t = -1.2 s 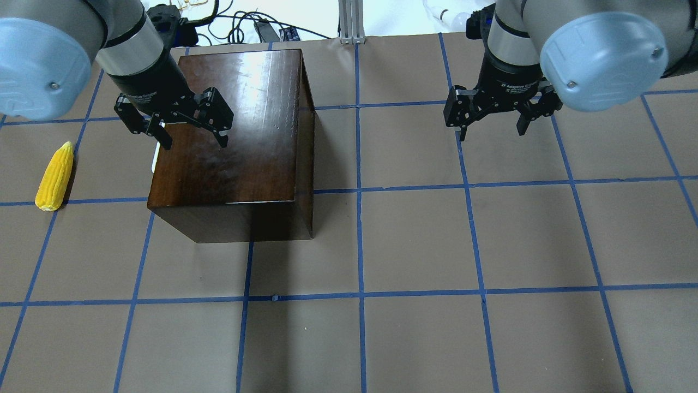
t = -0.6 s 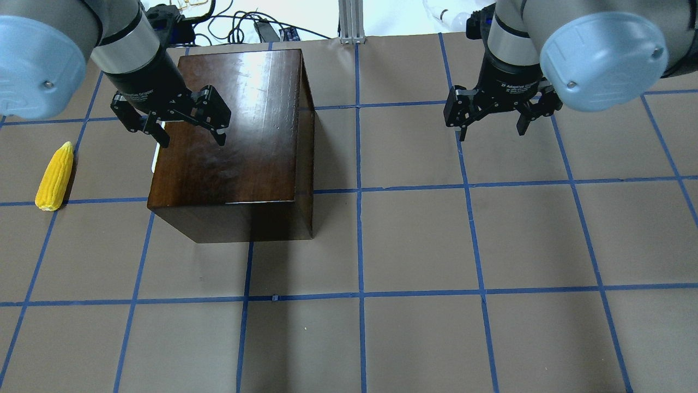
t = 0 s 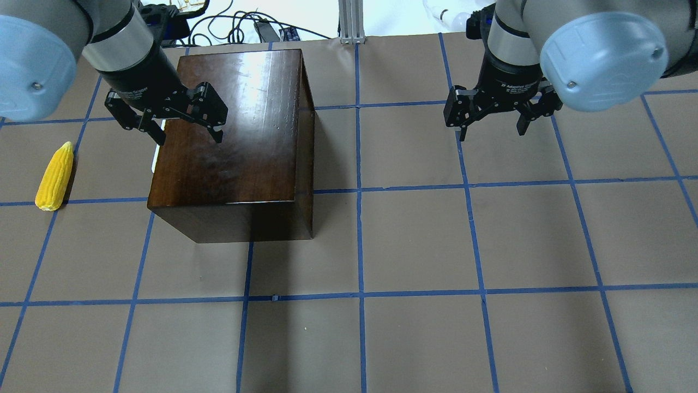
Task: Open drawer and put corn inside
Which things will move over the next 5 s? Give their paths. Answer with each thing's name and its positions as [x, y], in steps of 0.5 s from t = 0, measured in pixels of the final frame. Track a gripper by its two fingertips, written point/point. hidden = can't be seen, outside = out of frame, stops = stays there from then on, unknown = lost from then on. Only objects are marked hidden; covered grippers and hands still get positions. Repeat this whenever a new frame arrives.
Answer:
robot's left gripper: [167, 142]/[219, 139] [167, 138]/[219, 135] [167, 135]/[219, 132] [145, 113]/[198, 106] [101, 103]/[151, 89] [64, 108]/[107, 97] [76, 121]/[111, 117] [109, 137]/[138, 131] [123, 141]/[149, 135] [134, 145]/[158, 137] [145, 152]/[168, 144]

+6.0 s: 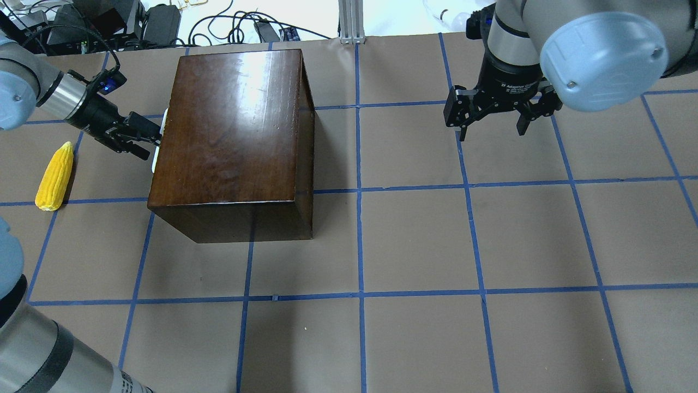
wooden drawer with white handle: [216, 147] [215, 147] [214, 147] [203, 147] [196, 147] [190, 147] [184, 148] [177, 148] [169, 148] [166, 148] [163, 148]
robot's left gripper: [150, 157]/[172, 149] [150, 157]/[172, 150] [146, 156]/[168, 148] [136, 155]/[157, 149] [127, 157]/[148, 151] [118, 154]/[141, 150] [111, 152]/[135, 149] [99, 155]/[124, 152] [90, 154]/[116, 151] [87, 153]/[113, 151] [83, 151]/[109, 151]

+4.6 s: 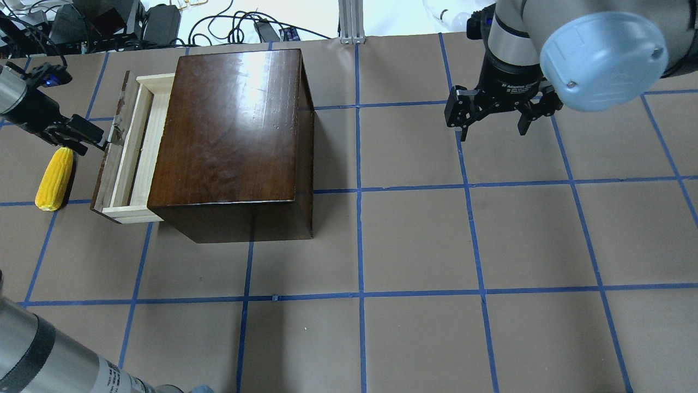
yellow corn cob: [55, 177] [55, 177] [55, 177] [55, 177] [55, 177] [55, 177] [55, 177] [55, 177] [55, 177] [50, 173] [40, 155]
robot's left gripper: [87, 153]/[112, 151] [83, 151]/[108, 151] [76, 152]/[103, 151] [55, 140]/[85, 139] [26, 141]/[61, 136] [26, 156]/[63, 150] [35, 170]/[72, 164] [36, 174]/[72, 170] [44, 174]/[75, 172] [51, 171]/[64, 170] [42, 156]/[53, 156]

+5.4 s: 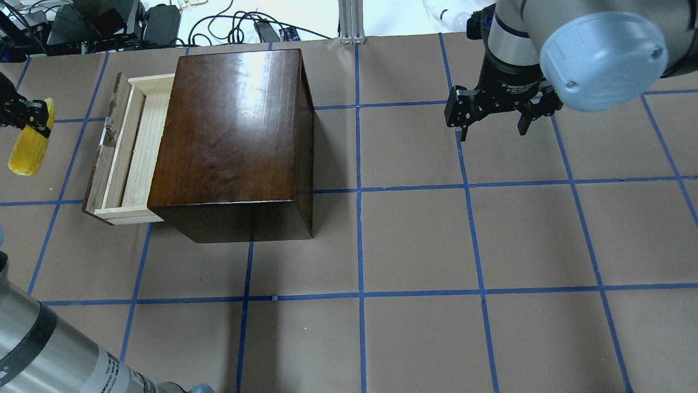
yellow corn cob: [32, 139] [46, 121] [60, 104] [87, 102] [115, 114] [126, 120] [140, 126] [144, 128] [144, 131] [140, 133] [138, 132]
robot's left gripper: [35, 134]/[46, 134] [30, 109]/[43, 109] [53, 92]/[66, 91] [92, 94]/[105, 92] [118, 111]/[130, 108] [127, 116]/[137, 113] [143, 123]/[154, 121] [149, 125]/[160, 123] [137, 124]/[166, 119] [115, 110]/[154, 104] [103, 83]/[148, 83]

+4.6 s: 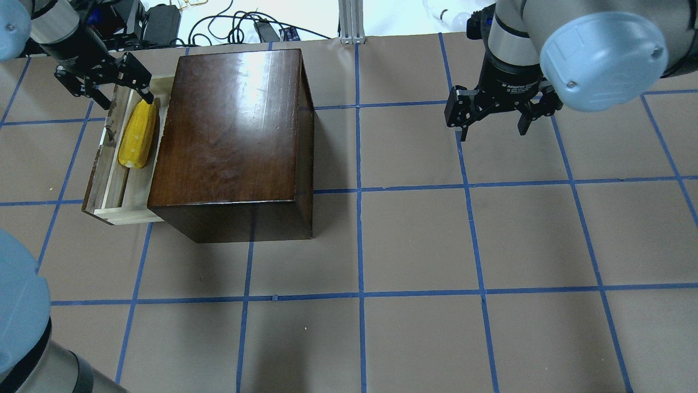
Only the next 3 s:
robot's left gripper: [111, 107]/[150, 101] [107, 80]/[152, 80] [145, 77]/[193, 78] [190, 98]/[239, 96] [187, 125]/[238, 124] [183, 133]/[235, 132] [182, 133]/[234, 131]

